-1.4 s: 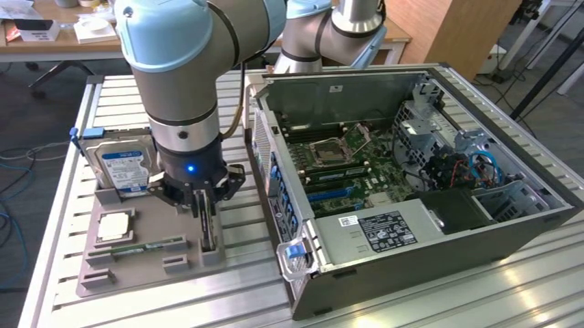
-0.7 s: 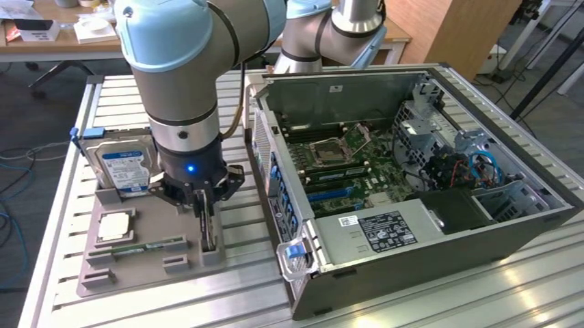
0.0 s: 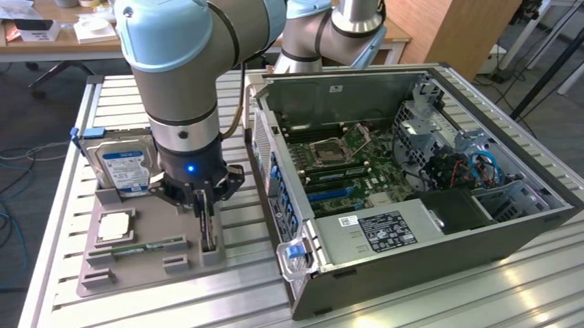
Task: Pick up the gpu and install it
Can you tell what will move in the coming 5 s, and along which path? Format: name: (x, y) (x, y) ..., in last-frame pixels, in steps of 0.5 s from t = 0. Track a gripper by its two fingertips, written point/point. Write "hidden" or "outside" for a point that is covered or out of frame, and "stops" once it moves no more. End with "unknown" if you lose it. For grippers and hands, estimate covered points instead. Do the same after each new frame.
graphics card: (205, 216) (205, 216) (205, 216) (205, 216) (205, 215) (205, 214) (205, 212) (205, 209) (203, 201) (202, 195) (200, 188)
gripper: (211, 213)/(200, 214) (210, 213)/(200, 214) (210, 213)/(200, 214) (210, 212)/(200, 214) (210, 212)/(200, 214) (210, 212)/(199, 214) (210, 210)/(199, 211) (209, 206)/(198, 208) (208, 200)/(197, 202) (208, 194)/(196, 195) (207, 187)/(195, 189)

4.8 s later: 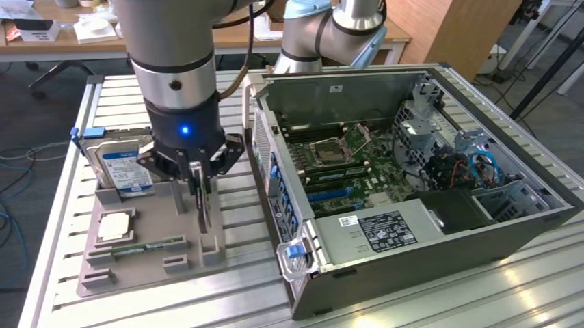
graphics card: (201, 191) (200, 184) (198, 176) (196, 167) (194, 156) (193, 147) (192, 139) (191, 135) (191, 131) (190, 128) (190, 124)
gripper: (207, 190)/(195, 192) (206, 183)/(194, 185) (205, 176)/(192, 177) (204, 167)/(191, 168) (202, 157)/(189, 158) (201, 148)/(187, 149) (200, 140)/(185, 142) (199, 135)/(184, 136) (198, 131)/(184, 132) (198, 128)/(183, 129) (197, 125)/(183, 127)

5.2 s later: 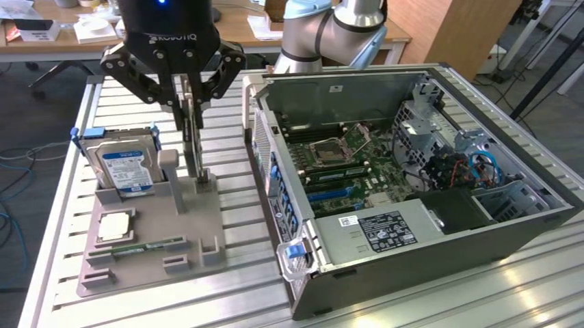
graphics card: (190, 123) (192, 123) (199, 122) (208, 121) (220, 119) (235, 118) (253, 116) (268, 114) (284, 112) (299, 111) (315, 109)
gripper: (197, 125)/(183, 127) (199, 125)/(184, 126) (206, 124)/(192, 126) (216, 123)/(202, 125) (227, 122)/(212, 124) (239, 121)/(225, 122) (257, 119)/(243, 120) (272, 118)/(258, 119) (287, 116)/(274, 117) (303, 115)/(290, 116) (318, 113)/(306, 114)

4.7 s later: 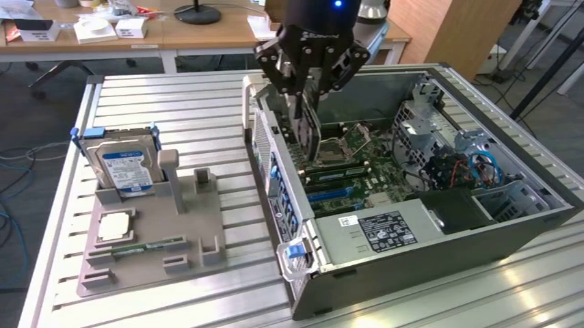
graphics card: (306, 110) (321, 109) (335, 107) (346, 106) (356, 105) (367, 104) (377, 103) (381, 102) (384, 102) (388, 101) (391, 101)
gripper: (309, 114)/(297, 115) (324, 113)/(313, 114) (339, 111)/(328, 112) (354, 110)/(343, 111) (367, 108)/(356, 109) (376, 107)/(366, 108) (384, 107)/(374, 108) (392, 106)/(381, 107) (397, 105)/(387, 106) stops

